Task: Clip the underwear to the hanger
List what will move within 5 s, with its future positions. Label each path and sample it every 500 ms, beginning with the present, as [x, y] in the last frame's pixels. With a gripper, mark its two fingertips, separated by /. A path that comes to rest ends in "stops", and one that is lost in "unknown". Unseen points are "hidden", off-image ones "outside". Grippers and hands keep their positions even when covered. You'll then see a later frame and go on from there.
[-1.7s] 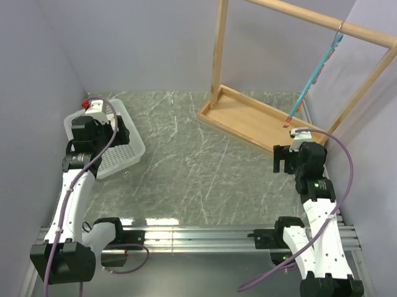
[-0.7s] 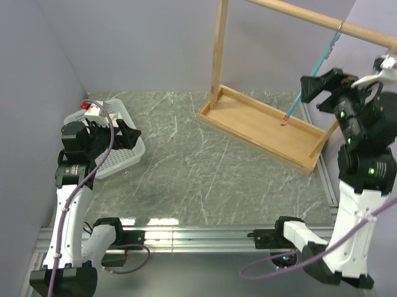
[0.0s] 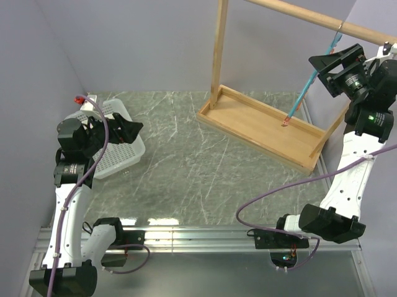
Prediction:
blue hanger with clips: [313, 79] [313, 79] [313, 77] [312, 73] [276, 99] [225, 124] [213, 139] [209, 150] [209, 164] [206, 180] [199, 211]
robot's left gripper: [123, 121]/[141, 123] [123, 120]/[141, 122] [124, 120]/[142, 122] [126, 119]/[144, 124] [135, 115]/[150, 131] [178, 121]/[188, 146] [180, 117]/[192, 134] [184, 120]/[190, 129] [187, 140]/[189, 144] [191, 150]/[191, 151] [191, 183]/[191, 183]
robot's right gripper: [311, 58]/[319, 73] [311, 57]/[313, 65] [310, 58]/[310, 58] [305, 62]/[305, 62] [261, 103]/[261, 103] [226, 132]/[226, 132] [219, 146]/[219, 146] [216, 159]/[216, 159] [214, 170]/[214, 170] [216, 174]/[215, 174] [219, 156]/[221, 153]

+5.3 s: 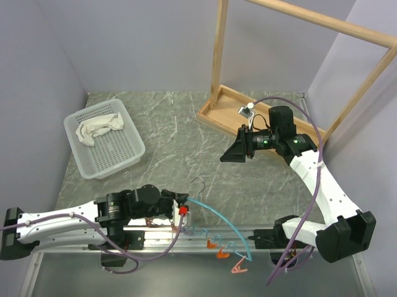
blue hanger with clips: [197, 227] [194, 225] [194, 218] [195, 212] [198, 200] [201, 192] [203, 188] [201, 192] [199, 199] [198, 204] [194, 198]
robot's left gripper: [189, 196]/[189, 197] [183, 202]/[183, 202] [185, 205]/[185, 205] [185, 190]/[185, 190] [187, 179]/[187, 179] [193, 167]/[193, 167] [198, 163]/[198, 163] [192, 166]/[192, 166] [195, 177]/[195, 177] [191, 180]/[191, 180] [185, 178]/[185, 178]
robot's right gripper: [220, 158]/[224, 154] [224, 156]/[228, 152] [225, 155]/[230, 151] [226, 154]/[231, 150] [228, 155]/[233, 151] [232, 155]/[238, 151] [237, 149]/[244, 147] [239, 139]/[246, 138] [239, 138]/[247, 136] [243, 128]/[254, 128] [264, 117]/[280, 120]

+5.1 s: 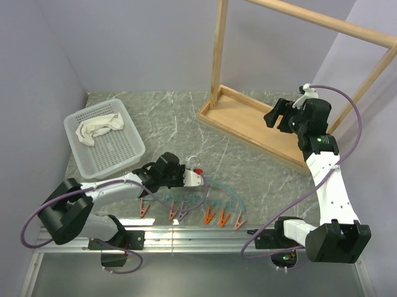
blue hanger with clips: [193, 197] [199, 167] [201, 157] [202, 149] [202, 143] stops
white underwear: [99, 127] [99, 127] [99, 127] [99, 127] [99, 127] [99, 127] [99, 127] [99, 127] [101, 127] [112, 119] [149, 149]
robot's left gripper: [184, 175]/[184, 175] [189, 152]/[189, 152] [189, 133]/[189, 133] [194, 125]/[195, 126] [197, 119]/[198, 125] [193, 115]/[196, 128] [116, 100]/[129, 109] [91, 116]/[102, 119] [100, 124]/[101, 125] [107, 110]/[107, 110] [148, 135]/[148, 135]
robot's right gripper: [266, 116]/[281, 120] [265, 119]/[280, 122] [263, 122]/[278, 124] [262, 122]/[278, 123] [262, 123]/[278, 124] [261, 124]/[277, 125] [255, 126]/[270, 125] [246, 135]/[261, 132] [246, 136]/[261, 133] [245, 139]/[258, 135] [245, 149]/[256, 144]

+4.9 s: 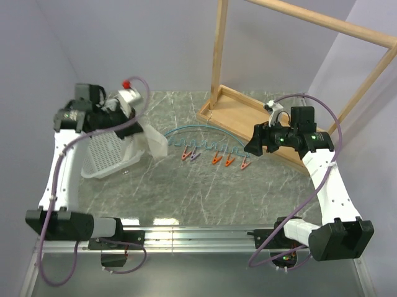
white underwear: [146, 142] [173, 201] [205, 191] [192, 199] [192, 199] [192, 199] [192, 199] [193, 200] [197, 201] stops
robot's left gripper: [144, 130]/[144, 130] [183, 201]/[183, 201] [198, 194]/[197, 194] [179, 187]/[177, 201] [144, 149]/[151, 153] [138, 146]/[146, 149] [138, 144]/[146, 147] [140, 144]/[145, 147] [164, 165]/[167, 170] [168, 165]/[172, 170] [165, 163]/[170, 168]
robot's right gripper: [245, 148]/[256, 143] [246, 156]/[256, 150] [247, 160]/[256, 154] [232, 166]/[239, 161] [199, 180]/[203, 175] [175, 196]/[179, 189] [175, 202]/[177, 197] [187, 190]/[187, 190] [219, 189]/[219, 189] [215, 189]/[217, 183] [198, 207]/[200, 200]

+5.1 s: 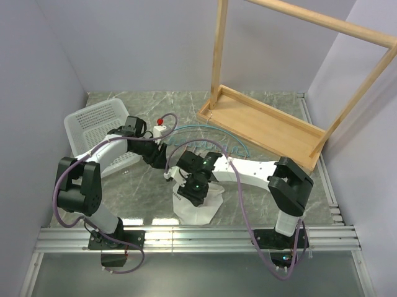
robot's left gripper: [164, 163]/[169, 168] [164, 161]/[169, 166] [164, 160]/[169, 165] [170, 162]/[174, 167] [171, 164]/[175, 168] [170, 163]/[174, 168] [170, 162]/[174, 167] [170, 163]/[174, 167] [170, 162]/[174, 167] [170, 164]/[173, 168] [178, 172]/[180, 175]
robot's right gripper: [195, 205]/[197, 199] [193, 205]/[195, 200] [195, 204]/[195, 204] [200, 204]/[200, 204] [197, 209]/[199, 203] [195, 206]/[197, 200] [194, 208]/[196, 203] [195, 206]/[197, 200] [196, 208]/[197, 205] [197, 207]/[197, 207] [207, 206]/[207, 206]

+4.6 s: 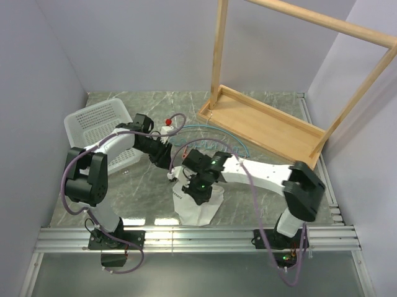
white underwear: [197, 202] [200, 200] [201, 200] [203, 200] [203, 199] [204, 198] [205, 201] [205, 205] stops
robot's left gripper: [171, 166]/[174, 169] [182, 172]/[184, 176] [196, 169]/[198, 175] [197, 176]/[199, 182] [192, 174]/[192, 174] [177, 172]/[177, 172] [179, 192]/[179, 192] [176, 183]/[181, 191] [179, 185]/[181, 193] [182, 187]/[179, 198] [187, 195]/[180, 206]
robot's right gripper: [198, 204]/[198, 204] [213, 210]/[213, 210] [216, 213]/[216, 213] [217, 212]/[217, 212] [221, 210]/[221, 210] [231, 213]/[231, 213] [235, 216]/[235, 216] [233, 226]/[233, 226] [233, 233]/[233, 233] stops

